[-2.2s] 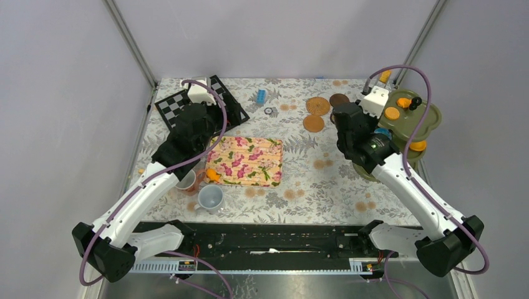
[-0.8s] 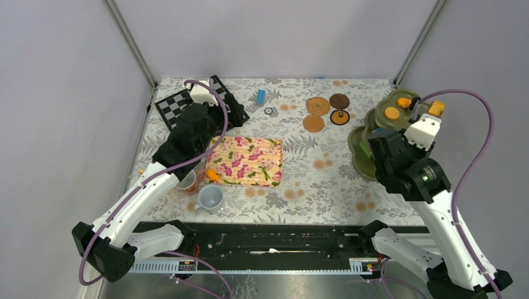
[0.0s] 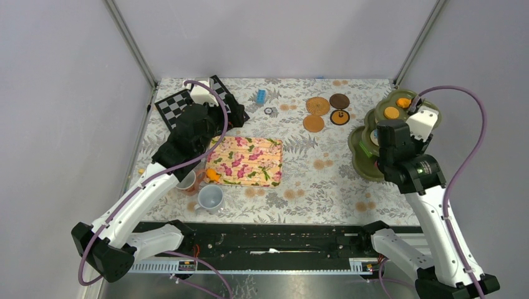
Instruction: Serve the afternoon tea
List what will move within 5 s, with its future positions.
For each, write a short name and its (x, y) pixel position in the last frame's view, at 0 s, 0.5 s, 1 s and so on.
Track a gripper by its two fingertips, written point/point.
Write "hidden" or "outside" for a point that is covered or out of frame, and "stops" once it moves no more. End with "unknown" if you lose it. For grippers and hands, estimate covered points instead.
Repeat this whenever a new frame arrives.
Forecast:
metal tongs: hidden (416, 121) (306, 125) (265, 149) (244, 165) (237, 174) (238, 172) (240, 170) (241, 169) (241, 169) (246, 168)
orange fish-shaped pastry: (212, 174) (212, 174) (212, 174) (212, 174) (212, 174) (212, 173) (213, 167) (214, 166) (215, 165) (216, 164) (223, 158)
robot's left gripper: (218, 107)/(243, 106) (218, 107)/(243, 106) (208, 105)/(234, 103) (198, 105)/(226, 100) (200, 107)/(227, 103) (199, 108)/(227, 104) (199, 108)/(227, 104) (199, 108)/(227, 104) (199, 108)/(227, 104) (197, 108)/(225, 104) (197, 104)/(225, 100)
robot's right gripper: (403, 145)/(415, 150) (402, 125)/(417, 129) (305, 135)/(314, 131) (270, 160)/(276, 154) (250, 173)/(254, 165) (249, 182)/(253, 172) (255, 180)/(260, 170) (253, 177)/(258, 168) (249, 178)/(253, 168) (249, 176)/(252, 170) (253, 175)/(256, 169)

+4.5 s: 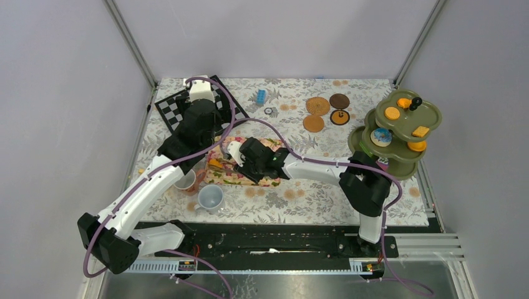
metal tongs: (241, 169) (246, 168) (256, 167) (285, 141) hidden hidden (415, 120) hidden hidden hidden (418, 128)
orange fish-shaped pastry: (216, 164) (224, 158) (237, 152) (273, 120) (343, 74) (405, 67) (428, 91) (434, 108) hidden hidden hidden
robot's left gripper: (197, 108)/(224, 104) (197, 104)/(225, 100) (187, 99)/(216, 92) (177, 102)/(205, 95) (179, 102)/(207, 96) (184, 103)/(211, 98) (190, 104)/(217, 99) stops
robot's right gripper: (249, 176)/(252, 170) (253, 175)/(257, 169) (264, 178)/(269, 173) (280, 155)/(288, 152) (346, 110)/(355, 110) (388, 116)/(398, 118) (411, 140)/(422, 142) (414, 147)/(423, 150) (409, 144)/(418, 147) (404, 143)/(420, 148) (420, 137)/(439, 144)

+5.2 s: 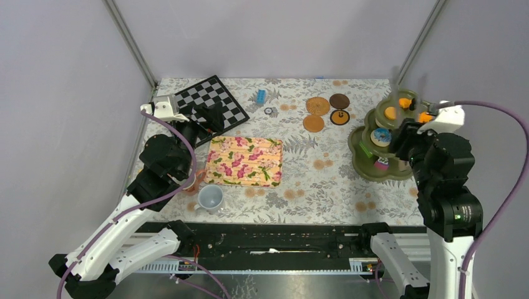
metal tongs: (405, 129) (308, 136) (267, 163) (256, 166) (246, 169) stops
light wooden coaster: (313, 123) (313, 123) (313, 123) (313, 123) (313, 123) (313, 123) hidden hidden (313, 124) (315, 134) (322, 155)
robot's right gripper: (393, 128)/(411, 131) (311, 150)/(321, 145) (272, 172)/(280, 162) (250, 172)/(260, 164) (243, 179)/(258, 171) (248, 165)/(268, 155) (309, 123)/(322, 124) (314, 123)/(316, 124) (316, 128)/(318, 128) (318, 135)/(322, 135) (335, 175)/(341, 175)

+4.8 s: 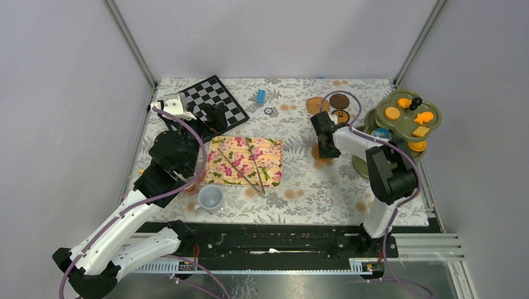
light wooden coaster: (322, 152) (325, 160) (327, 168) (329, 177) (332, 188) (336, 197) stops
robot's left gripper: (195, 105)/(223, 102) (196, 106)/(223, 102) (195, 106)/(223, 102) (195, 105)/(222, 102) (194, 105)/(222, 102) (195, 105)/(223, 102) (198, 106)/(226, 103) (196, 105)/(224, 102) (198, 160)/(224, 155) (214, 192)/(230, 190) (220, 194)/(227, 193)
robot's right gripper: (327, 158)/(332, 157) (335, 184)/(344, 185) (315, 152)/(336, 154) (318, 157)/(335, 159) (326, 181)/(343, 183) (320, 180)/(340, 181) (324, 188)/(341, 189) (312, 170)/(333, 170) (296, 161)/(317, 161) (300, 166)/(322, 163) (300, 169)/(321, 166)

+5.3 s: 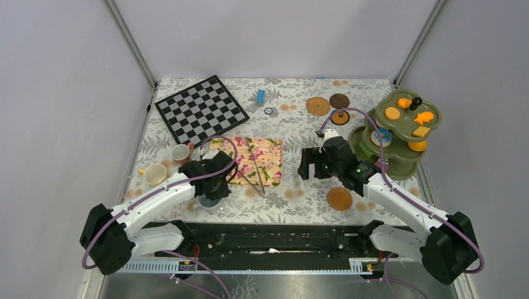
pale blue cup: (209, 197) (214, 187) (256, 185) hidden hidden hidden hidden hidden hidden (345, 192) (345, 192)
robot's left gripper: (222, 196)/(224, 195) (228, 182)/(229, 181) (267, 184)/(268, 184) (326, 191)/(327, 192) (348, 197)/(348, 197) (347, 199)/(347, 200) (348, 201)/(348, 202) (346, 198)/(350, 203) (347, 194)/(355, 205) (318, 164)/(339, 187) (229, 142)/(256, 153)
robot's right gripper: (299, 171)/(319, 168) (288, 179)/(306, 170) (311, 147)/(336, 144) (409, 137)/(433, 147) (419, 144)/(443, 154) (418, 145)/(442, 155) (415, 146)/(440, 156) (414, 147)/(439, 157) (414, 147)/(439, 157) (381, 138)/(410, 145) (323, 118)/(342, 119)

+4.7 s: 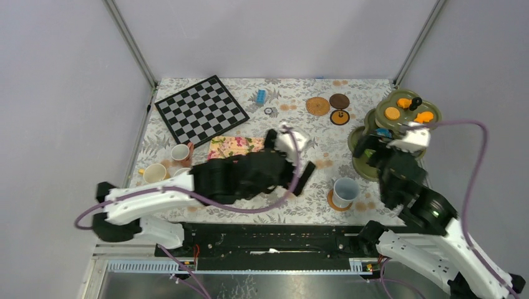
black-rimmed orange coaster: (340, 117) hidden hidden hidden (339, 117) (333, 121) (310, 143) (310, 143) (318, 151) (326, 159) (326, 159)
robot's left gripper: (287, 151)/(311, 172) (221, 136)/(250, 145) (224, 137)/(252, 147) (223, 136)/(250, 146) (224, 136)/(251, 146) stops
robot's right gripper: (360, 133)/(390, 139) (323, 109)/(336, 109) (334, 108)/(346, 106) (345, 108)/(354, 106) (350, 112)/(359, 110) (341, 114)/(351, 111) (311, 130)/(329, 129) (297, 137)/(316, 134) (305, 145)/(323, 142) (317, 160)/(336, 157) (316, 158)/(337, 156)

